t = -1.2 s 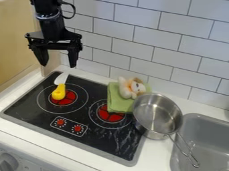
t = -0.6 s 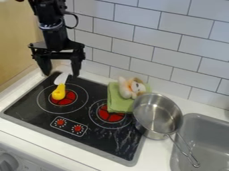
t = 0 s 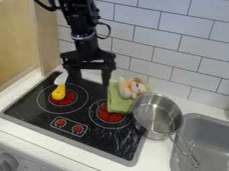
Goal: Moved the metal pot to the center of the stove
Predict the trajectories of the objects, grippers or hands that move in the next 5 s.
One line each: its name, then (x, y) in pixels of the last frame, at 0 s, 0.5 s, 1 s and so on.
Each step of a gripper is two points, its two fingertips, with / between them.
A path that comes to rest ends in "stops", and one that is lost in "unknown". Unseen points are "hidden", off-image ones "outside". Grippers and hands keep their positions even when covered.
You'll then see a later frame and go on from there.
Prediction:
metal pot with wire handle: (159, 118) (159, 118) (159, 118) (155, 119) (145, 111) (134, 101) (123, 91) (97, 87) (77, 93) (71, 100) (72, 104)
black robot gripper: (76, 84)/(106, 86) (107, 102)/(137, 106) (115, 111)/(141, 116) (122, 114)/(135, 118) (115, 106)/(124, 109) (106, 96)/(112, 97) (96, 85)/(101, 86) (71, 81)/(75, 82) (51, 87)/(56, 87) (45, 95)/(51, 96) (46, 100)/(52, 100)

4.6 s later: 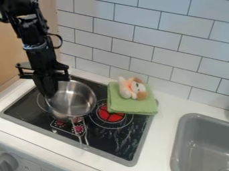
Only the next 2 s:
metal pot with wire handle: (71, 102) (72, 104) (73, 106) (72, 109) (72, 110)
black robot gripper: (45, 97)/(51, 97) (46, 100)/(52, 101) (47, 104)/(53, 104) (40, 112)/(57, 112) (35, 110)/(61, 112)

